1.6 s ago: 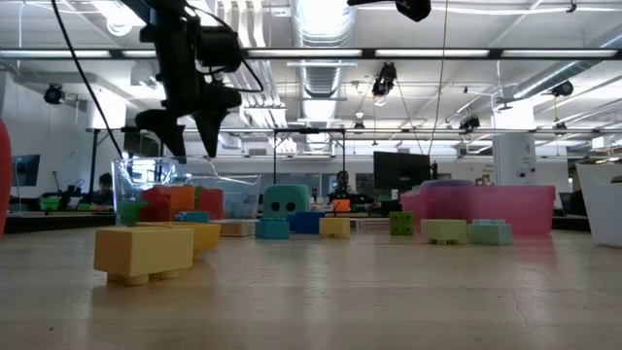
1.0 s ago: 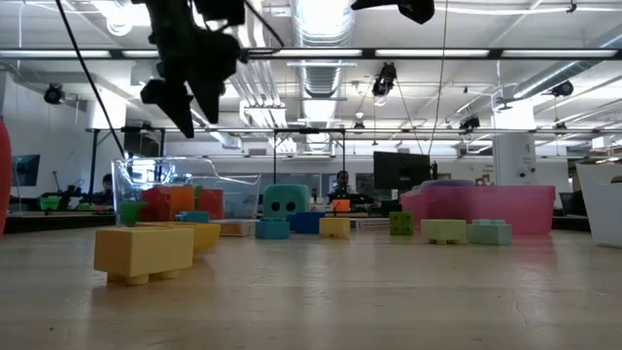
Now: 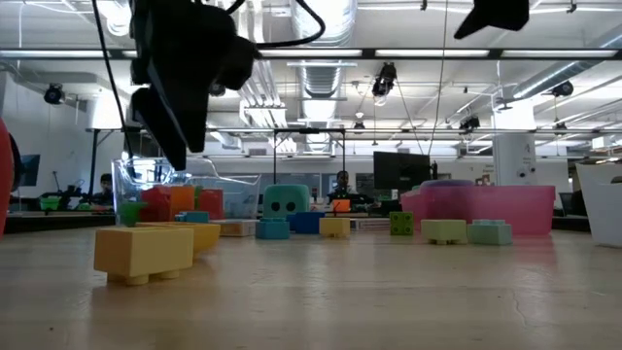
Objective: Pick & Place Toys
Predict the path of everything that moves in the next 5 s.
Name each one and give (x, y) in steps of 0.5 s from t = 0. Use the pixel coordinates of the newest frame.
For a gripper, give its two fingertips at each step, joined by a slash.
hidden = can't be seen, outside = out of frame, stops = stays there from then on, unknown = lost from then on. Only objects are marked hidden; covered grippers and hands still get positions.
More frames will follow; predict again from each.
small blue brick: (192, 223) (192, 223) (192, 223) (192, 223) (192, 223) (192, 223) (192, 223) (192, 223) hidden hidden (218, 177)
robot's left gripper: (181, 169)/(197, 153) (184, 205)/(197, 201) (186, 228)/(195, 234) (183, 243)/(190, 246) (183, 244)/(191, 246) (183, 244)/(191, 245) (185, 243)/(199, 242) (189, 239)/(201, 241) (191, 239)/(199, 241) (190, 240)/(193, 241) (204, 204)/(209, 202)
robot's right gripper: (446, 0)/(456, 37) (452, 40)/(465, 76) (441, 18)/(451, 59) (437, 10)/(447, 52) (437, 10)/(447, 52) (438, 9)/(448, 52) (438, 9)/(447, 52) (437, 9)/(448, 52) (434, 5)/(444, 49) stops

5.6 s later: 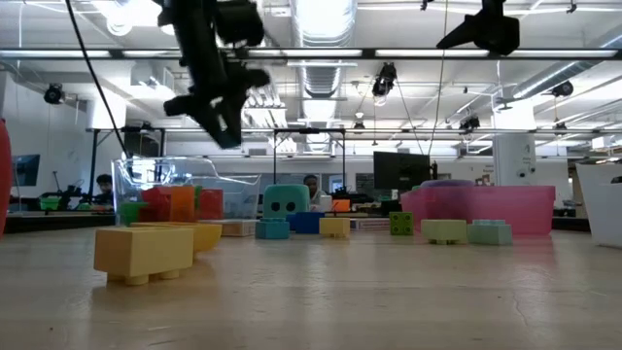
small blue brick: (227, 139) (191, 164) (180, 172) (170, 179) (162, 182) (154, 186) (145, 190) (140, 194) stops
red block: (156, 204) (156, 204) (162, 201) (168, 198) (164, 200) (160, 202) stops
robot's left gripper: (225, 146)/(237, 143) (185, 170)/(198, 170) (168, 188)/(182, 188) (164, 191)/(180, 191) (159, 191)/(175, 192) (147, 192)/(163, 194) (139, 191)/(161, 194) (134, 190)/(167, 195) (159, 156)/(193, 153) (221, 103)/(244, 79) (241, 84)/(257, 51)
robot's right gripper: (426, 3)/(437, 46) (415, 10)/(431, 49) outside/(421, 39) outside/(422, 30) outside/(420, 28) outside/(399, 25) outside/(393, 25) outside/(392, 16) (394, 12)/(405, 50) (436, 98)/(448, 122) (503, 168)/(505, 177)

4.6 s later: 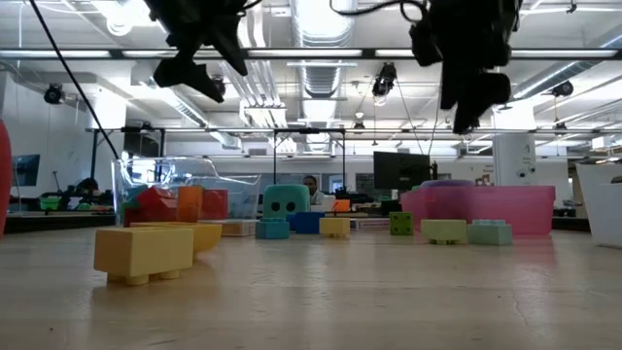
pale grey-blue brick: (490, 232) (490, 232) (490, 232) (491, 232) (481, 203) (467, 158) hidden hidden hidden hidden hidden
robot's left gripper: (222, 102)/(245, 77) (243, 82)/(260, 48) (244, 81)/(260, 47) (244, 80)/(260, 47) (244, 80)/(260, 47) (281, 36)/outside outside outside outside outside outside
robot's right gripper: (445, 111)/(456, 133) (499, 180)/(503, 188) (484, 221)/(498, 223) (487, 242)/(498, 240) (484, 227)/(490, 227) (420, 75)/(426, 92) outside outside outside stops

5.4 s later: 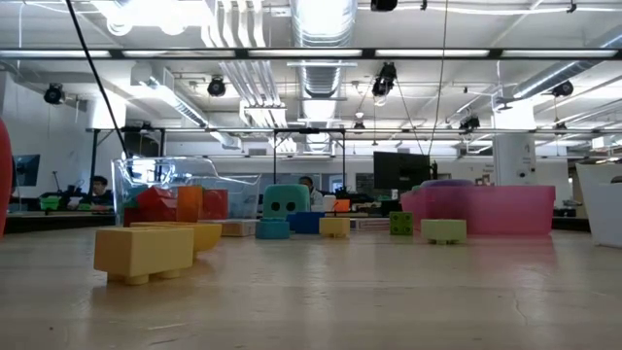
pale grey-blue brick: hidden hidden hidden (224, 70) (186, 140) (162, 167) (150, 180) (149, 183) (150, 185) (150, 190) (150, 193)
robot's left gripper: outside outside outside (225, 85)/(236, 80) (181, 147)/(191, 148) (163, 170)/(171, 172) (143, 188)/(152, 192) (149, 190)/(158, 193) (145, 189)/(160, 193) (139, 182)/(159, 188) (157, 153)/(179, 150)
robot's right gripper: outside outside outside outside/(346, 43) outside/(349, 36) outside/(360, 42) outside/(361, 44) outside/(362, 45) outside/(362, 44) outside/(363, 46) (390, 53)/(405, 100)

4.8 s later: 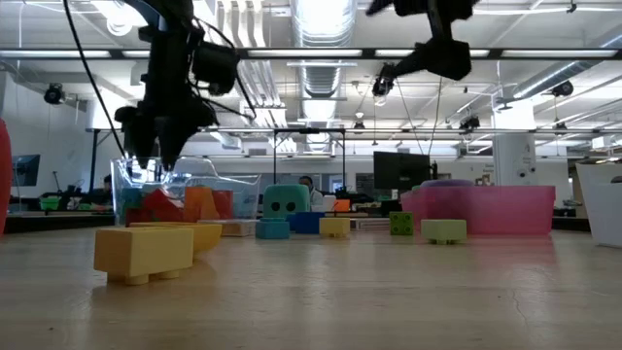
light green brick: (444, 231) (444, 231) (444, 231) (444, 231) (440, 224) (398, 120) (350, 35) (320, 9) (320, 9) (282, 48) (234, 98)
robot's left gripper: (143, 168)/(166, 170) (205, 118)/(226, 99) (233, 83)/(248, 49) (233, 84)/(248, 49) (233, 83)/(248, 49) (245, 73)/(265, 32) (306, 42)/outside (312, 33)/outside (317, 26)/outside (320, 20)/(326, 5) (278, 60)/(286, 49)
robot's right gripper: (367, 18)/(386, 75) (413, 109)/(414, 139) (452, 205)/(423, 208) (462, 242)/(428, 233) (456, 245)/(443, 241) (406, 136)/(400, 139) (337, 19)/(339, 28) (318, 18)/(321, 24) (317, 12)/(319, 19) (314, 5)/(319, 19) (328, 2)/(336, 26)

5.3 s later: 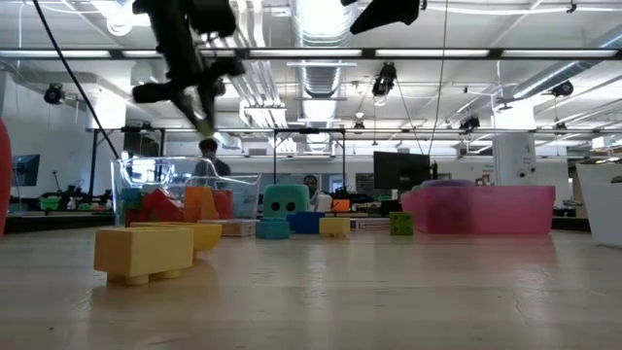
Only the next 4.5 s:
light green brick: (205, 127) (195, 152) (185, 178) (180, 191) (180, 193) (180, 193) hidden hidden hidden hidden
robot's left gripper: (203, 130)/(213, 127) (173, 157)/(183, 158) (172, 177)/(181, 178) (174, 198)/(183, 199) (171, 203)/(181, 204) (168, 202)/(184, 204) (160, 200)/(196, 204) (165, 175)/(200, 174) (169, 134)/(204, 120) (173, 114)/(200, 86)
robot's right gripper: (342, 6)/(351, 32) (350, 20)/(359, 44) (353, 24)/(361, 48) (355, 22)/(362, 47) (355, 22)/(362, 47) (355, 22)/(362, 47) (355, 22)/(362, 47) (357, 33)/(368, 57) (354, 64)/(374, 91) (378, 144)/(377, 152)

